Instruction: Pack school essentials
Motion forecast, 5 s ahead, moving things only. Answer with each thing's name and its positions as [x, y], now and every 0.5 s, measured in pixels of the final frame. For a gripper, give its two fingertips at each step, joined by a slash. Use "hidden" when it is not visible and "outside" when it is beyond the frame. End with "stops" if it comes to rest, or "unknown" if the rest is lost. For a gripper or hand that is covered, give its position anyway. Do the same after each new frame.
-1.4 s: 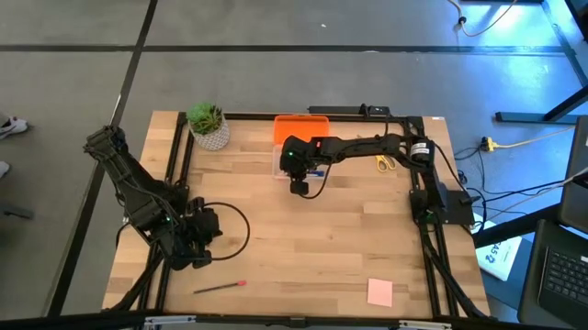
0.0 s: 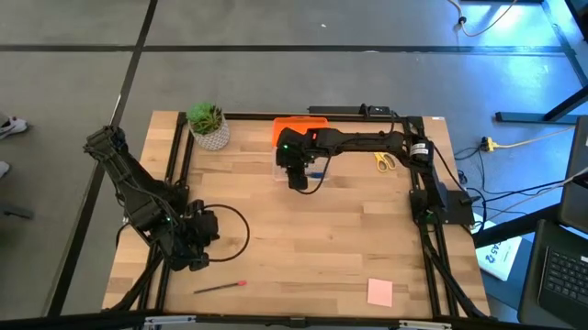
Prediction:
robot's left gripper: [218, 239]/[218, 239] [210, 254]/[210, 254] [206, 258]/[206, 258] [199, 263]/[199, 263] stops
robot's right gripper: [286, 174]/[286, 168] [277, 207]/[275, 200] [269, 244]/[266, 236] [257, 265]/[255, 259] [255, 269]/[251, 259] [246, 288]/[240, 276] [245, 292]/[239, 281] [246, 290]/[241, 279] stops

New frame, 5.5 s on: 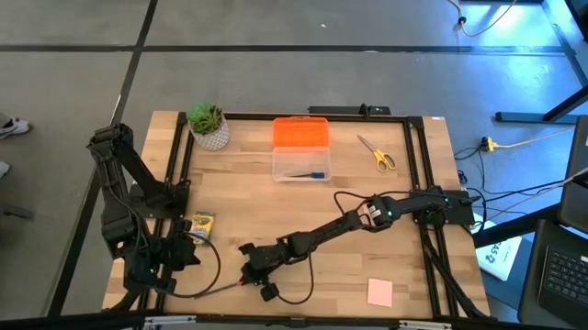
red-capped pen: [220, 289] [219, 286] [224, 273] [234, 257] [244, 241] [266, 206] [291, 172] [301, 161] [309, 165] [304, 169] [302, 171]
robot's left gripper: [199, 264]/[199, 264] [199, 264]/[199, 264] [199, 264]/[199, 264] [199, 264]/[199, 264] [199, 264]/[199, 264] [209, 254]/[209, 254] [223, 238]/[223, 238] [231, 226]/[231, 226] [236, 216]/[236, 216] [239, 210]/[239, 210] [239, 209]/[239, 209]
robot's right gripper: [243, 284]/[242, 282] [242, 281]/[241, 279] [245, 271]/[245, 269] [250, 265]/[249, 262] [261, 246]/[261, 244] [286, 206]/[286, 203] [307, 178]/[307, 175] [317, 163]/[317, 161] [318, 167]/[318, 165] stops

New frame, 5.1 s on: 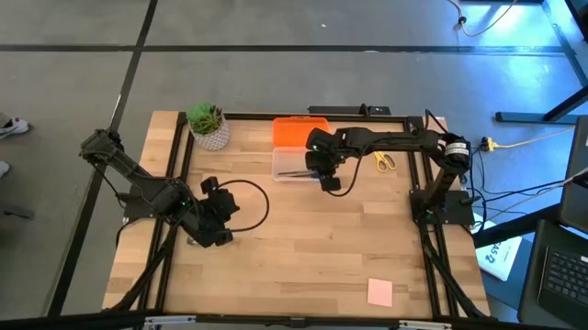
robot's left gripper: [239, 209]/[239, 209] [239, 209]/[239, 209] [239, 209]/[239, 209] [231, 219]/[231, 219] [208, 234]/[208, 234] [202, 241]/[202, 241] [202, 240]/[202, 240] [206, 240]/[206, 240] [198, 237]/[204, 239] [190, 235]/[211, 240] [187, 235]/[210, 239]
robot's right gripper: [316, 172]/[316, 171] [316, 174]/[316, 171] [317, 175]/[316, 171] [312, 175]/[311, 172] [302, 199]/[302, 199] [301, 213]/[300, 212] [303, 220]/[302, 219] stops

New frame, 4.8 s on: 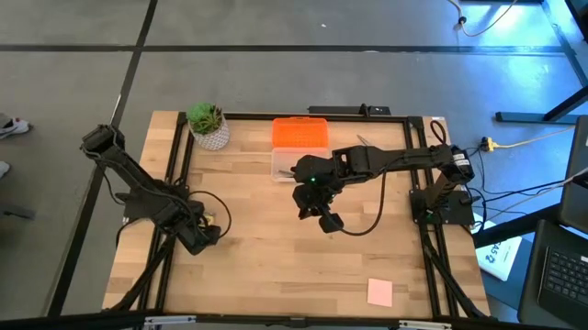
yellow crayon box: [200, 228] [200, 228] [200, 228] [200, 228] [200, 228] [203, 228] [216, 222] [233, 216] [252, 194] [270, 169] [284, 157]
robot's left gripper: [188, 235]/[211, 239] [188, 235]/[210, 239] [191, 233]/[213, 236] [189, 232]/[211, 234] [190, 232]/[210, 234] [194, 232]/[211, 235] [208, 227]/[222, 233] [225, 219]/[234, 231] [244, 192]/[250, 207] [265, 165]/[270, 182] [281, 154]/[284, 170]
robot's right gripper: [301, 220]/[300, 218] [301, 220]/[300, 218] [301, 220]/[300, 218] [301, 220]/[300, 218] [301, 220]/[300, 218] [300, 220]/[300, 218] [300, 220]/[299, 218] [299, 220]/[298, 218] [298, 220]/[297, 218] [294, 186]/[294, 184] [308, 162]/[308, 160]

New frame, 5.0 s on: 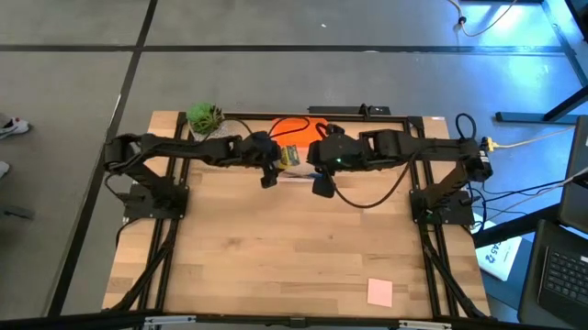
yellow crayon box: [284, 157] [288, 160] [289, 161] [289, 161] [290, 163] [291, 165] stops
robot's left gripper: [281, 154]/[284, 170] [287, 156]/[290, 172] [286, 157]/[288, 173] [286, 156]/[288, 173] [285, 156]/[288, 172] [284, 153]/[288, 174] [277, 147]/[282, 169] [261, 159]/[266, 182] [258, 171]/[263, 195] [258, 169]/[264, 193] [257, 165]/[265, 188]
robot's right gripper: [308, 162]/[308, 160] [308, 162]/[309, 160] [308, 162]/[308, 160] [308, 162]/[308, 160] [308, 162]/[308, 160] [308, 162]/[308, 160] [307, 162]/[308, 160] [307, 162]/[307, 160] [316, 169]/[317, 167] [360, 164]/[360, 163] [373, 172]/[374, 172]

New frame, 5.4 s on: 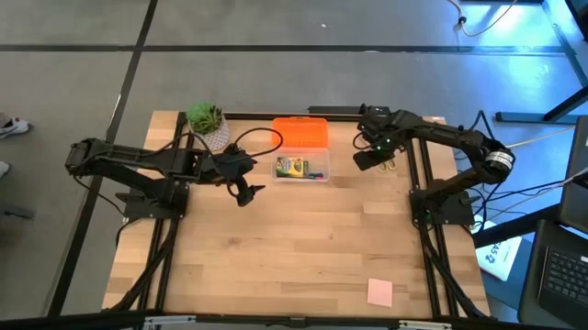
yellow-handled scissors: [379, 155] [379, 155] [379, 155] [379, 155] [379, 155] [377, 155] [376, 155] [371, 161] [373, 167] [375, 166] [339, 156]
robot's right gripper: [370, 166]/[376, 163] [371, 166]/[379, 164] [375, 167]/[383, 165] [376, 169]/[383, 167] [370, 172]/[377, 169] [372, 170]/[376, 168] [373, 170]/[374, 169] [370, 176]/[371, 175] [375, 182]/[376, 182] [379, 181]/[380, 180] [346, 168]/[346, 167]

